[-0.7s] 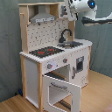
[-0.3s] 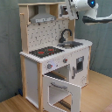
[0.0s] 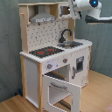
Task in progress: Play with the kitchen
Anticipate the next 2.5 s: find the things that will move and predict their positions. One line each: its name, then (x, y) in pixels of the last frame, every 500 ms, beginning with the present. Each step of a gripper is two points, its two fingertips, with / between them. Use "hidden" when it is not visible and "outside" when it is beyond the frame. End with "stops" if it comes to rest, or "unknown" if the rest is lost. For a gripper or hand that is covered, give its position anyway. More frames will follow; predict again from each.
gripper: (67, 8)/(67, 8) (71, 9)/(71, 9) (74, 11)/(74, 11) (75, 9)/(76, 14) (75, 7)/(76, 17) (77, 5)/(77, 15)

